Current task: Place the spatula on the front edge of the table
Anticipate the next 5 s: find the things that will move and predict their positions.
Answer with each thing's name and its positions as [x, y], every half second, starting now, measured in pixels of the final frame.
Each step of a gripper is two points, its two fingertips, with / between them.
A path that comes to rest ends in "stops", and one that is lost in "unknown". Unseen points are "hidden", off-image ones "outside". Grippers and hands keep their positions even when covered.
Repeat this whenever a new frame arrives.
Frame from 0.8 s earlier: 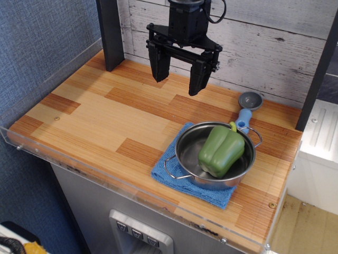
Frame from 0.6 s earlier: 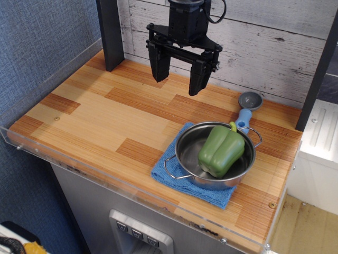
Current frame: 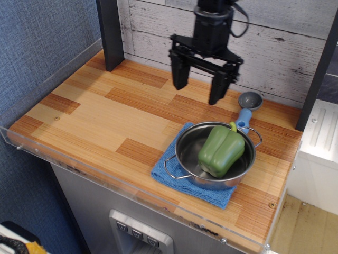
gray scoop with blue handle: [247, 111] [247, 111] [247, 111] [247, 111] [248, 112] [231, 106] [202, 95] [173, 85] [161, 96] [154, 113] [146, 130]
black robot gripper: [179, 89]/[213, 104] [216, 107]/[252, 120] [226, 120]/[261, 131] [230, 124]/[261, 134] [234, 125]/[256, 133] [218, 120]/[237, 126] [189, 110]/[208, 116] [161, 99]/[179, 106] [149, 111]/[166, 117] [141, 127]/[158, 134] [133, 144]/[150, 150]

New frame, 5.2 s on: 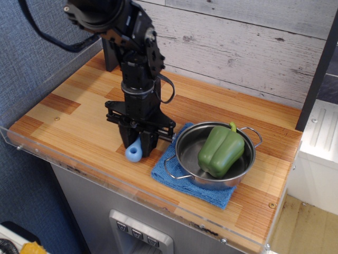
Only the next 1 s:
black robot gripper: [130, 150]/[146, 157] [122, 146]/[149, 156] [118, 117]/[153, 130]

